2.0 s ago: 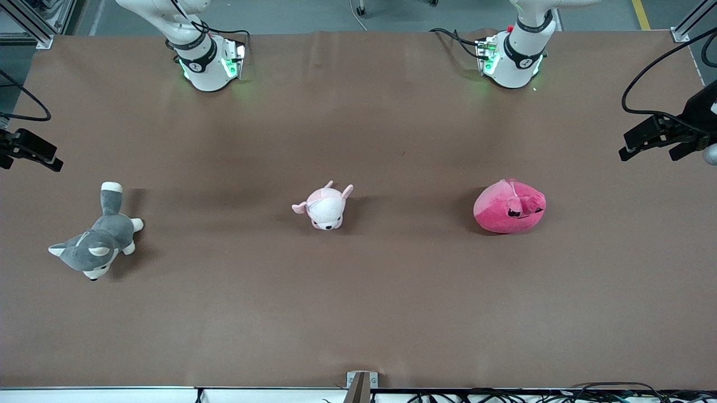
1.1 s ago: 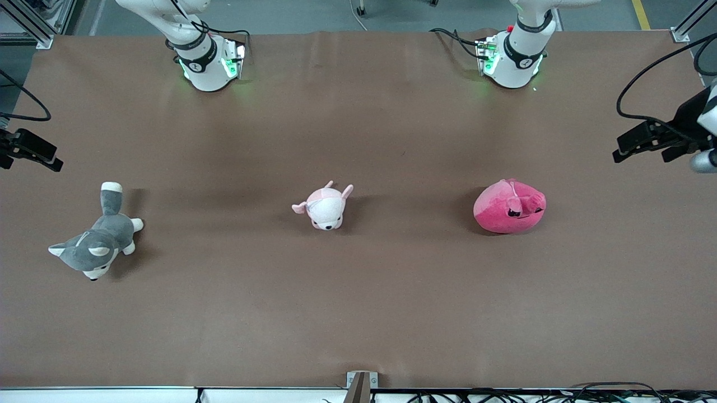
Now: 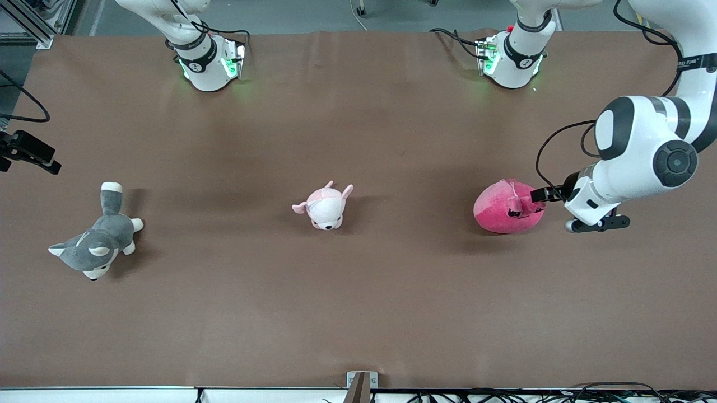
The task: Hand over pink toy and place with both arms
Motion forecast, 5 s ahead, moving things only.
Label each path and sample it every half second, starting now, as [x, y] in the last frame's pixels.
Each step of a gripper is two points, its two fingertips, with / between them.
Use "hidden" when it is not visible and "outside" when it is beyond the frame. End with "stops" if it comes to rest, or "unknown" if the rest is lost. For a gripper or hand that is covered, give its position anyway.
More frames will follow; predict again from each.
round bright pink plush toy: [510, 207] [510, 207] [511, 211] [489, 216] [399, 188] [325, 177] [315, 173] [305, 169] stops
robot's left gripper: [535, 199]/[568, 196] [530, 201]/[555, 198] [535, 205]/[539, 204] [504, 202]/[508, 201] [410, 161]/[414, 160] [320, 150]/[324, 149] [303, 145]/[307, 145] [301, 144]/[306, 144] stops
robot's right gripper: [10, 166]/[57, 170] [21, 152]/[66, 155] [20, 145]/[65, 148] [53, 153]/[94, 153] [76, 157]/[114, 156] [130, 150]/[153, 146] [179, 146]/[199, 142] [225, 150]/[244, 144] [253, 154]/[273, 147] [268, 157]/[287, 150] [280, 155]/[288, 152]

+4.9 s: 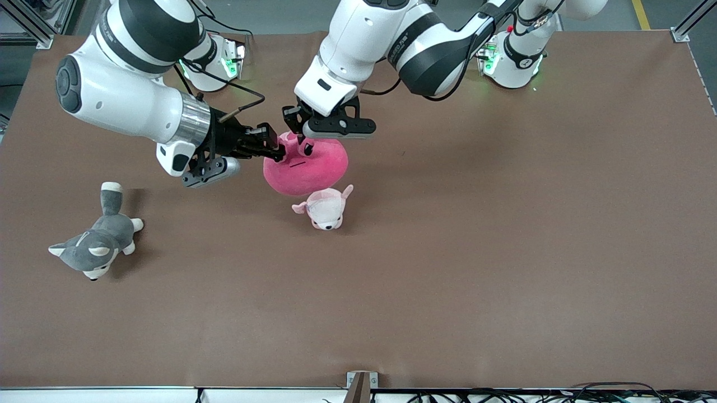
round bright pink plush toy: [305, 165] [284, 171] [271, 178] [223, 188] [201, 207] [205, 220] [208, 219] [211, 219] [203, 221] stops
robot's left gripper: [299, 141]/[304, 141] [290, 132]/[311, 133] [332, 90]/[378, 93] [474, 61]/[525, 62] [570, 117]/[619, 116] [585, 146]/[632, 144] [596, 148]/[643, 145] [611, 147]/[659, 145] [630, 149]/[677, 146] [623, 149]/[671, 147] [615, 148]/[663, 146]
robot's right gripper: [280, 156]/[288, 152] [283, 154]/[286, 153] [262, 162]/[265, 161] [192, 172]/[194, 171] [179, 201]/[181, 201] [186, 216]/[187, 216] [188, 217]/[190, 217] [192, 216]/[194, 217] [151, 218]/[169, 222] [59, 207]/[96, 212] [7, 187]/[50, 194]

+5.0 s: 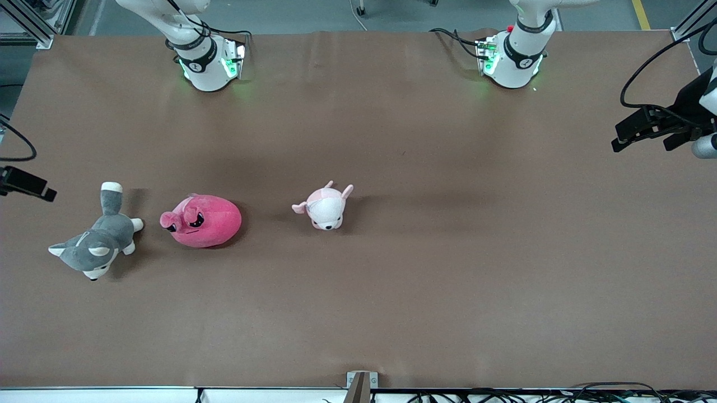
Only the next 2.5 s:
robot's right gripper: [8, 189]/[51, 196] outside/[41, 188] [5, 164]/[51, 167] [12, 158]/[58, 161] [17, 157]/[63, 160] [21, 158]/[67, 160]

